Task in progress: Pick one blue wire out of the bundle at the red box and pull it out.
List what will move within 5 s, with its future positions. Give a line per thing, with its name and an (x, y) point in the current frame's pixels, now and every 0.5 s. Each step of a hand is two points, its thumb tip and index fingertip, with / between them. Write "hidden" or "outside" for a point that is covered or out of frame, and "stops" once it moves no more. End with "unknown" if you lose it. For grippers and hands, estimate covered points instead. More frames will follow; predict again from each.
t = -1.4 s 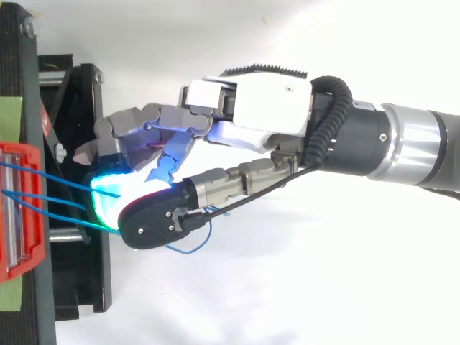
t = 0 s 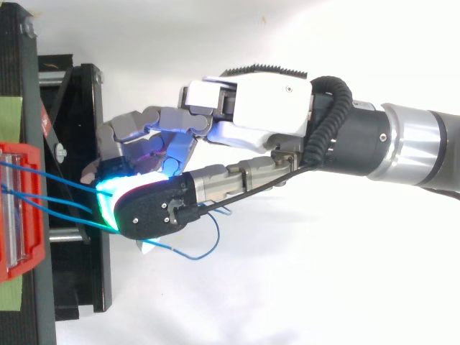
blue wire: (109, 194) (109, 195) (109, 192) (111, 180) (115, 162) (119, 144) (124, 144) (125, 147) stops
five-fingered robot hand: (121, 218)/(116, 223) (122, 222)/(117, 223) (122, 221)/(116, 220) (131, 211)/(122, 205) (157, 195)/(144, 185) (183, 179)/(166, 165) (196, 179)/(180, 161) (203, 177)/(189, 160) (206, 180)/(193, 161) stops

